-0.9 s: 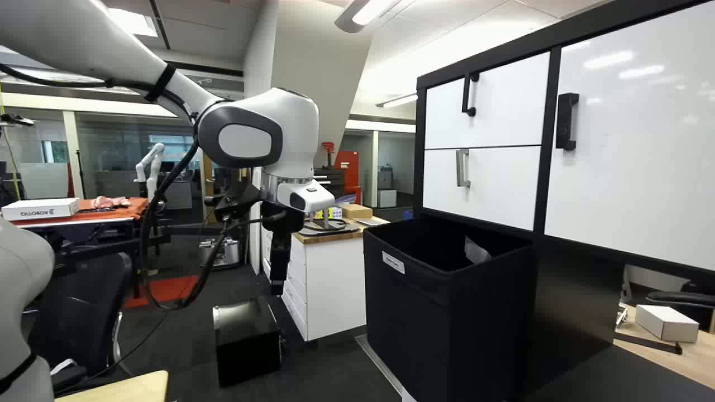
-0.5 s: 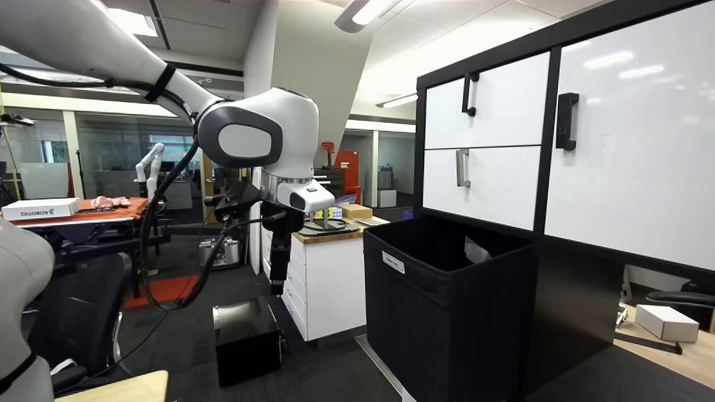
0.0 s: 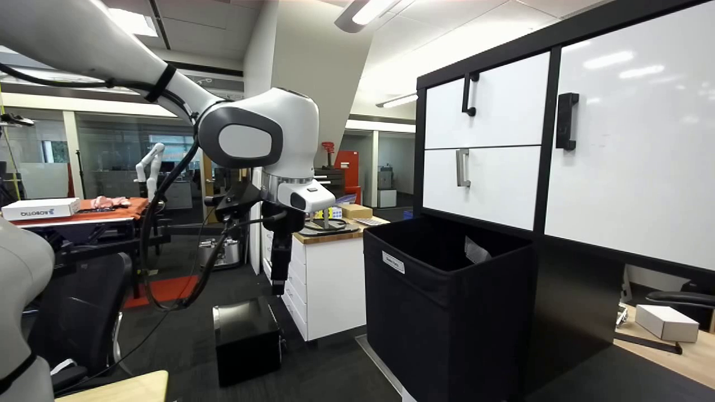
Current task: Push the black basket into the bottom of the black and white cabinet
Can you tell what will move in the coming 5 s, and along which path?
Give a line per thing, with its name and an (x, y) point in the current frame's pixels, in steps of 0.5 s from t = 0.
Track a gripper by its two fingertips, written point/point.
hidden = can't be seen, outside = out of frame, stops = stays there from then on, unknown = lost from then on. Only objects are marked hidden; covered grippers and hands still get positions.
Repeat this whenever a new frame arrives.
black fabric basket: (448, 310) (448, 310) (448, 310) (448, 310) (448, 310) (448, 310) (448, 310) (456, 308) (465, 305) (476, 302) (485, 301)
gripper: (279, 292)/(281, 268) (298, 295)/(297, 271) (324, 306)/(317, 281) (345, 316)/(334, 292) (357, 328)/(344, 304) (367, 324)/(360, 313) (386, 310)/(385, 310) (396, 310)/(396, 309) (410, 301)/(410, 301) (428, 296)/(428, 296) (438, 297)/(438, 296)

